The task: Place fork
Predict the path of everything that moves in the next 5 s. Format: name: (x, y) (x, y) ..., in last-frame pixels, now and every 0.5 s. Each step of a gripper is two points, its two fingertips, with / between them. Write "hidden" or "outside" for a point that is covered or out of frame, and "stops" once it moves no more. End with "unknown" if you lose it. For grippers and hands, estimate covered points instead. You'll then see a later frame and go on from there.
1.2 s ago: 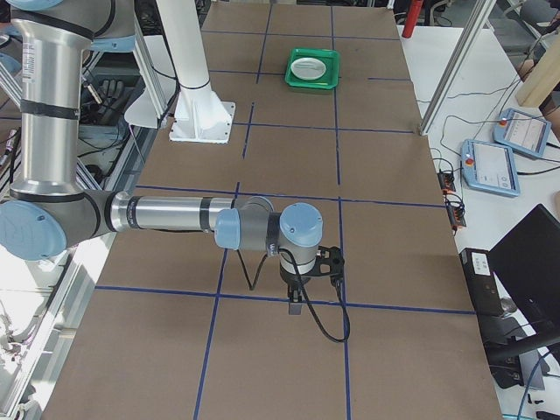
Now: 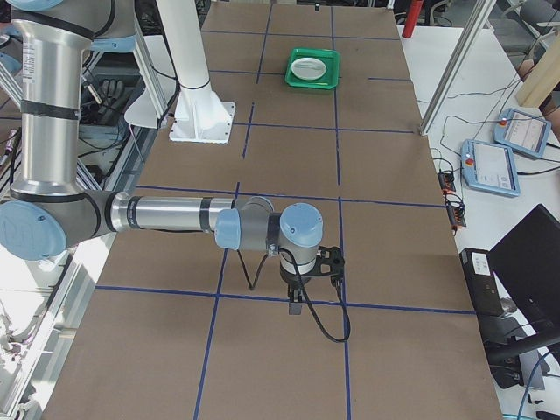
pale plastic fork: (308, 67) (308, 67) (308, 67) (308, 67) (308, 67) (308, 67) (308, 67) (308, 67) (309, 63) (310, 59) (311, 55)
right gripper: (317, 11)/(317, 8) (315, 30)/(315, 26) (313, 48)/(313, 45) (312, 59)/(312, 56) (311, 63)/(311, 60) (311, 68)/(311, 64) (310, 69)/(310, 66) (310, 68)/(310, 66) (310, 64)/(310, 62) (311, 60)/(311, 58) (312, 56)/(312, 54)

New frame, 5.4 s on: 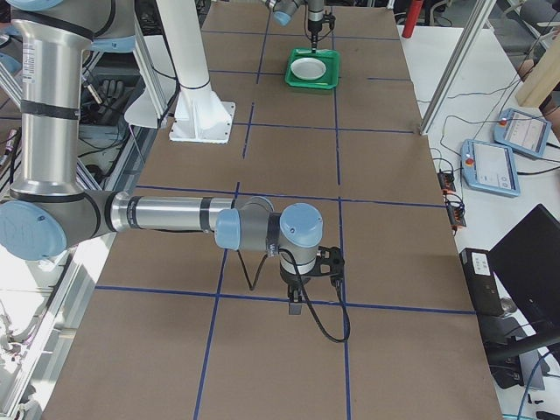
right gripper: (313, 53)/(313, 52) (313, 54)/(313, 52) (313, 55)/(313, 52) (314, 53)/(314, 49) (319, 42)/(319, 39) outside outside outside outside outside outside

